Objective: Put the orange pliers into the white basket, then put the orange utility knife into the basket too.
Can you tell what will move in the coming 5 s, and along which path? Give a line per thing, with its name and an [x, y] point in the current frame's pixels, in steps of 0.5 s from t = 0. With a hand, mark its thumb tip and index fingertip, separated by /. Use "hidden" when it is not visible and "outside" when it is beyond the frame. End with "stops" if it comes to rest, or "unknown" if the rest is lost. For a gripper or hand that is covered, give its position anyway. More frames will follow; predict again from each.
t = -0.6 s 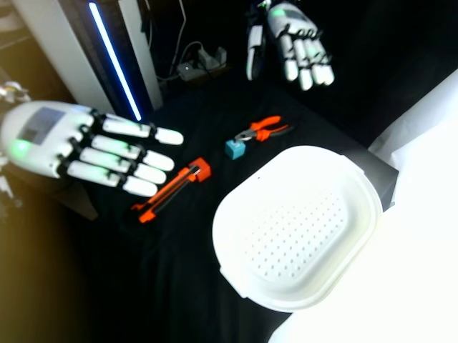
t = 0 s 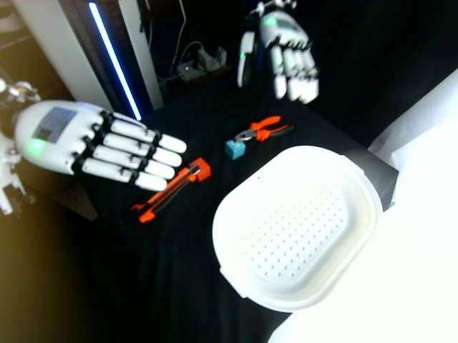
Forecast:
orange pliers: [263, 130] [264, 126] [264, 122] [270, 124] [278, 131] [289, 146] [295, 192] [295, 210] [293, 208] [291, 206] [290, 205]
orange and black utility knife: [163, 195] [163, 195] [163, 195] [163, 195] [163, 195] [163, 195] [162, 195] [162, 196] [156, 189] [147, 178] [140, 167]
red cube: [200, 169] [200, 169] [200, 169] [200, 169] [200, 169] [200, 169] [200, 169] [200, 169] [206, 166] [215, 161] [223, 158]
left robot hand: [147, 129]/[185, 148] [147, 130]/[185, 149] [148, 131]/[186, 149] [149, 132]/[187, 150] [150, 133]/[188, 152] [152, 135]/[189, 154] [152, 138]/[190, 155] [156, 149]/[194, 169] [160, 156]/[197, 171] [162, 156]/[196, 159] [162, 151]/[196, 146]
right robot hand: [240, 85]/[281, 97] [243, 101]/[279, 113] [246, 117]/[277, 129] [254, 130]/[283, 145] [265, 142]/[294, 160] [277, 156]/[305, 177] [277, 162]/[316, 195] [278, 123]/[334, 146] [279, 92]/[336, 102] [274, 82]/[325, 88] [272, 76]/[319, 80]

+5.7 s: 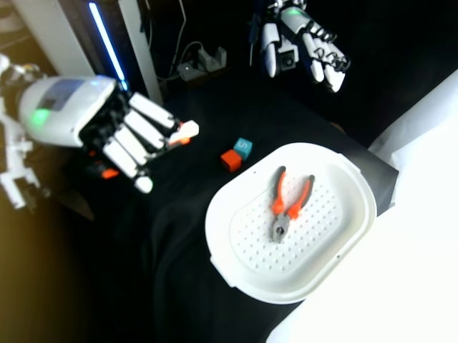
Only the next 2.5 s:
orange and black utility knife: [136, 152] [165, 166] [230, 194] [266, 234] stops
left robot hand: [156, 136]/[197, 128] [188, 146]/[231, 135] [250, 182]/[276, 182] [261, 168]/[308, 176] [200, 125]/[272, 134] [118, 107]/[189, 115]
right robot hand: [273, 76]/[319, 81] [268, 78]/[315, 84] [270, 79]/[320, 84] [270, 79]/[319, 84] [270, 76]/[318, 80] [274, 68]/[333, 60]

